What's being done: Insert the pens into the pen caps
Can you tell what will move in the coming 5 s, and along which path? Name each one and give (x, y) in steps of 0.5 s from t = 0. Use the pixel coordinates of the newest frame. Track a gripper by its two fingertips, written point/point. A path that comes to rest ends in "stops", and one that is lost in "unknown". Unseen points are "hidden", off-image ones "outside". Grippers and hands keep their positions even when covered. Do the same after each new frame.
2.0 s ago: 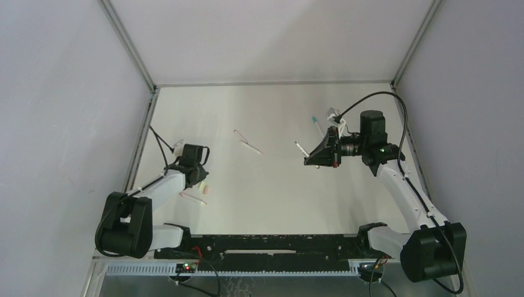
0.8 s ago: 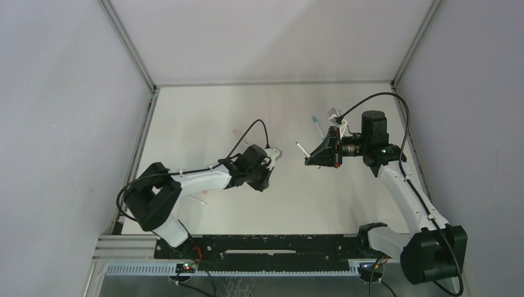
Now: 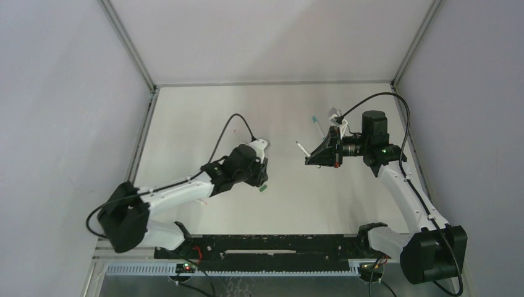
green pen cap: (263, 188) hidden hidden (264, 184) (264, 184) (264, 184) (264, 184) (264, 184) (264, 184) (262, 187) (256, 197)
robot's left gripper: (263, 175)/(268, 178) (269, 195)/(269, 195) (264, 193)/(264, 193) (258, 184)/(258, 184) (260, 179)/(261, 179) (248, 163)/(256, 164) (247, 175)/(262, 176) (256, 177)/(268, 176) (260, 180)/(267, 180) (264, 180)/(267, 180) (258, 195)/(259, 196)

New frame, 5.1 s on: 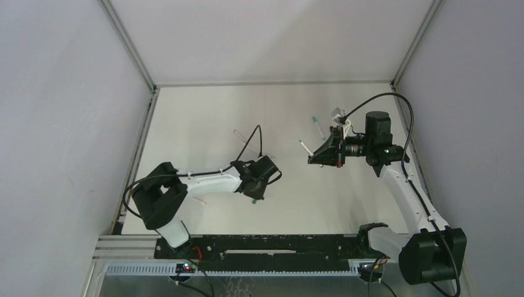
green pen cap: (255, 199) (256, 202) (256, 202) (256, 202) (256, 201) (267, 170) (275, 148) (278, 143) (281, 142) stops
white pen with green tip: (311, 154) (311, 154) (311, 154) (311, 154) (311, 154) (312, 156) (310, 158) (305, 159) (301, 160) stops
robot's left gripper: (258, 196)/(259, 197) (257, 198)/(261, 200) (255, 202)/(258, 203) (255, 202)/(258, 204) (257, 201)/(257, 201) (271, 168)/(271, 168) (275, 145)/(275, 145) (279, 141)/(279, 141) (281, 141)/(281, 141) stops
robot's right gripper: (310, 159)/(310, 158) (310, 159)/(310, 158) (310, 159)/(310, 158) (310, 159)/(310, 158) (310, 159)/(310, 159) (311, 162)/(311, 162) (308, 163)/(308, 163) (303, 164)/(303, 163) stops

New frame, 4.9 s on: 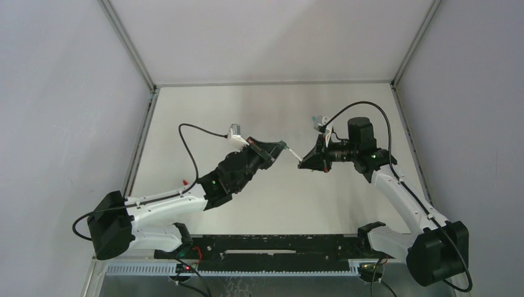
green pen cap: (283, 144) (283, 144) (283, 144) (283, 144) (284, 144) (286, 146) (290, 145) (294, 146) (298, 146) stops
robot's left gripper: (284, 143)/(284, 143) (284, 143)/(284, 143) (284, 143)/(284, 143) (284, 143)/(284, 143) (284, 143)/(284, 143) (286, 145)/(286, 145) (291, 145)/(291, 145) (297, 147)/(297, 147) (300, 146)/(300, 146) (303, 148)/(305, 147) (308, 157)/(313, 156)

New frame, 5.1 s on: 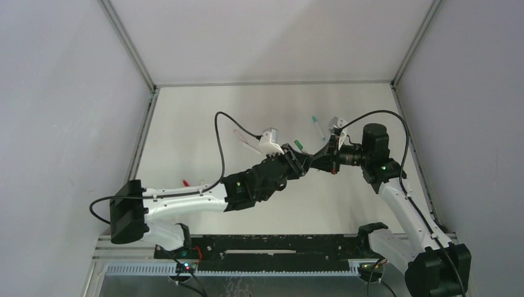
green pen cap: (298, 144) (297, 151) (297, 158) (296, 163) (296, 163) (296, 164) (297, 162) (299, 158) (301, 154) (311, 160) (310, 163)
white pen with green tip: (308, 157) (307, 162) (307, 168) (306, 172) (306, 172) (306, 173) (307, 171) (308, 168) (309, 165) (312, 174) (312, 177)
robot's left gripper: (307, 158)/(314, 157) (292, 174)/(303, 178) (267, 155)/(277, 174) (281, 161)/(285, 180) (291, 161)/(293, 172) (296, 161)/(297, 168) (296, 161)/(297, 164) (297, 162)/(297, 162) (303, 154)/(303, 154) (315, 160)/(315, 160) (313, 163)/(313, 163)
robot's right gripper: (306, 162)/(306, 162) (307, 164)/(307, 164) (307, 171)/(307, 171) (305, 177)/(305, 177) (305, 178)/(305, 178) (304, 178)/(304, 178) (304, 179)/(304, 178) (304, 178)/(304, 178) (307, 171)/(307, 171) (308, 180)/(308, 180) (310, 182)/(310, 182)

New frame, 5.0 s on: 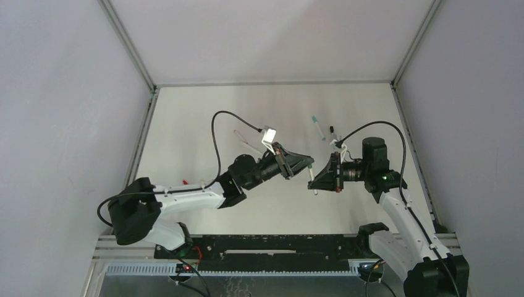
green pen cap: (309, 163) (310, 164) (309, 166) (311, 166) (310, 169) (306, 160) (307, 142) (318, 130) (324, 127) (327, 127) (325, 130)
white pen with green tip: (312, 177) (314, 178) (314, 179) (316, 179) (315, 181) (311, 172) (313, 154) (323, 142) (328, 138) stops
robot's left gripper: (313, 163)/(313, 163) (315, 166)/(315, 166) (313, 164)/(313, 164) (312, 169)/(312, 169) (313, 172)/(313, 172) (307, 171)/(308, 172) (270, 178)/(281, 188) (257, 184)/(272, 192) (252, 184)/(267, 191) stops
robot's right gripper: (309, 182)/(309, 182) (312, 184)/(313, 184) (311, 183)/(311, 182) (313, 184)/(313, 184) (312, 185)/(312, 185) (308, 187)/(308, 187) (310, 161)/(310, 160) (323, 144)/(323, 143) (328, 138)/(329, 138) (328, 142)/(332, 142) (328, 139)/(335, 138)

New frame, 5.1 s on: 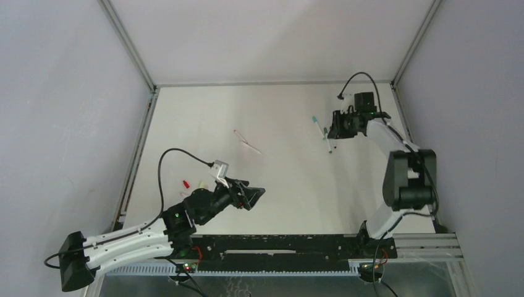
thin white pen with red tip: (251, 147) (251, 147) (251, 147) (251, 147) (251, 147) (251, 147) (251, 147) (251, 147) (251, 146) (253, 167) (254, 180)
robot's left gripper: (249, 182)/(264, 188) (237, 177)/(254, 182) (231, 169)/(249, 170) (228, 168)/(247, 168) (237, 153)/(255, 148) (245, 146)/(256, 140) (245, 145)/(256, 139) (247, 147)/(256, 142) (252, 150)/(254, 149) (245, 169)/(246, 169) (263, 190)/(264, 190)
robot's right gripper: (329, 136)/(335, 136) (327, 140)/(335, 127) (316, 157)/(319, 143) (313, 161)/(317, 148) (309, 164)/(313, 151) (308, 165)/(313, 151) (308, 165)/(313, 151) (308, 166)/(312, 151) (307, 166)/(312, 152) (307, 167)/(311, 152) (310, 193)/(307, 174)

